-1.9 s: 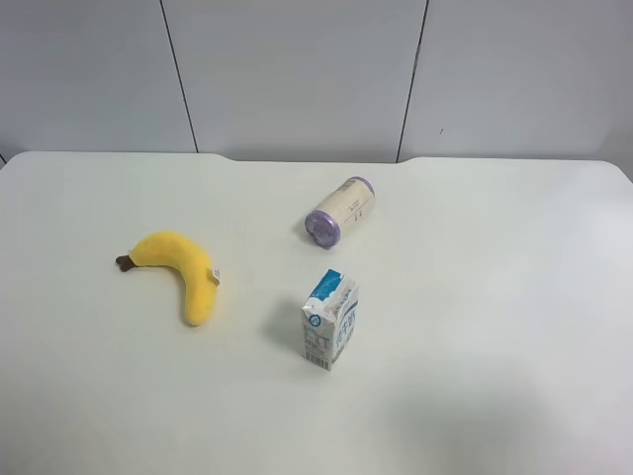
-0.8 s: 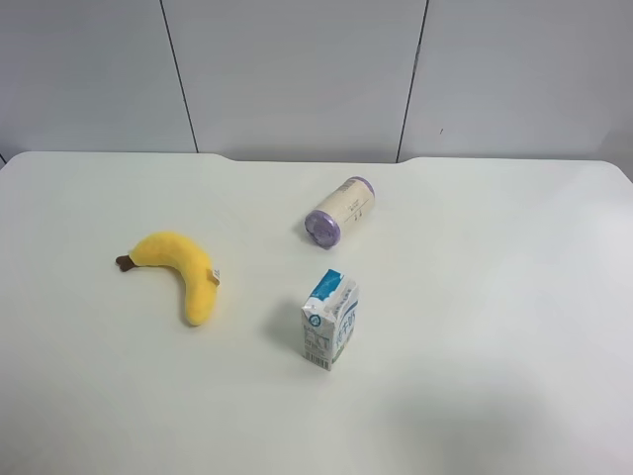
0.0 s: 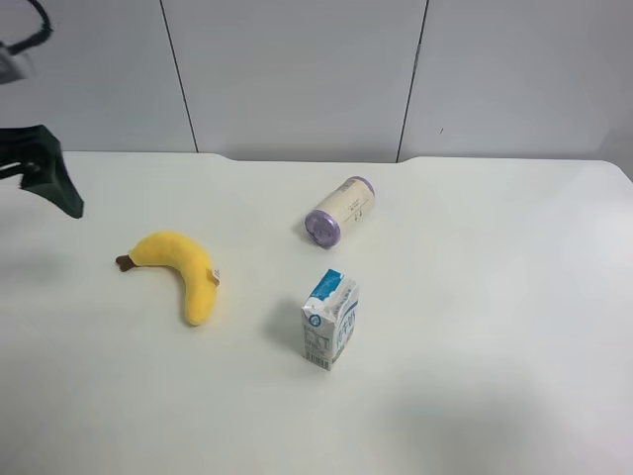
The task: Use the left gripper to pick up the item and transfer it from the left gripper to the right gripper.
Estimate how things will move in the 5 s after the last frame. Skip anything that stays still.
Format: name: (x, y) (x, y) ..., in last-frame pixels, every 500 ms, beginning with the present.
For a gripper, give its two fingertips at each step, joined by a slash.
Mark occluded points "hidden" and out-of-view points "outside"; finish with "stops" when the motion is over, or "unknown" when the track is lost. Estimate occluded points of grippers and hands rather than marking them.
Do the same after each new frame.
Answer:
yellow plush banana: (180, 265) (180, 265) (180, 265) (179, 267) (176, 272) (161, 237) (152, 202) (168, 192) (197, 189) (226, 187) (232, 175)
left gripper: (0, 249)/(79, 217) (111, 276)/(196, 247) (154, 308)/(231, 278) (165, 315)/(229, 292) (181, 311)/(209, 301) (173, 279)/(184, 268) (150, 261)/(156, 242) (135, 263)/(142, 236) (145, 267)/(150, 232) (164, 269)/(164, 227) (173, 260)/(171, 219)

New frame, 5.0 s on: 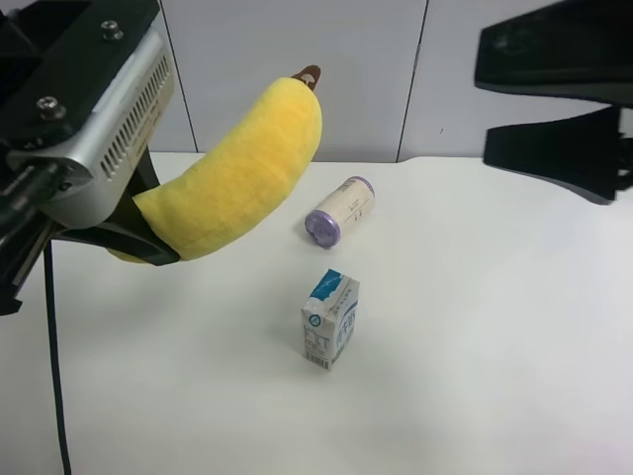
yellow plush banana: (231, 175) (237, 170) (237, 172) (238, 173) (241, 173) (244, 173) (246, 173) (246, 173) (266, 164) (348, 203) (440, 252)
left gripper: (172, 260)/(170, 220) (178, 254)/(175, 213) (179, 255)/(176, 213) (182, 270)/(187, 194) (147, 267)/(144, 147) (95, 234)/(65, 117) outside outside outside outside outside
right gripper: (477, 59)/(485, 146) (296, 86)/(331, 165) (259, 122)/(284, 157) (240, 142)/(259, 154) (244, 143)/(262, 154) (247, 143)/(265, 154) (249, 143)/(267, 154) (249, 143)/(267, 154) (268, 137)/(284, 149) (347, 178)/(362, 188) (436, 228)/(449, 235)

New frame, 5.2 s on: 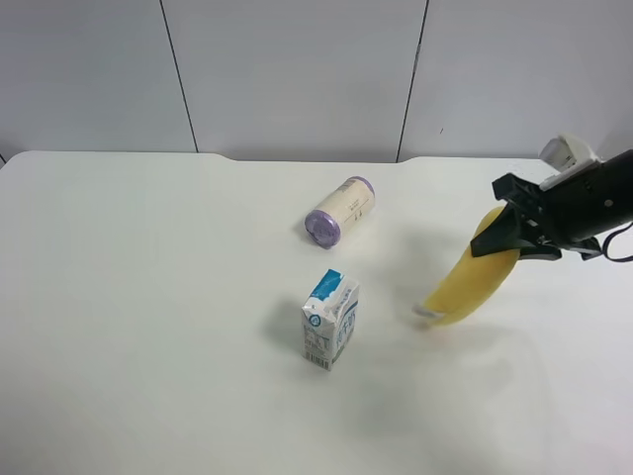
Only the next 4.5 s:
yellow plush banana: (477, 271) (474, 293) (475, 304) stops
right gripper: (472, 248)/(485, 254) (462, 253)/(494, 266) (459, 229)/(519, 254) (516, 212)/(574, 238) (581, 213)/(631, 240) outside outside outside outside outside

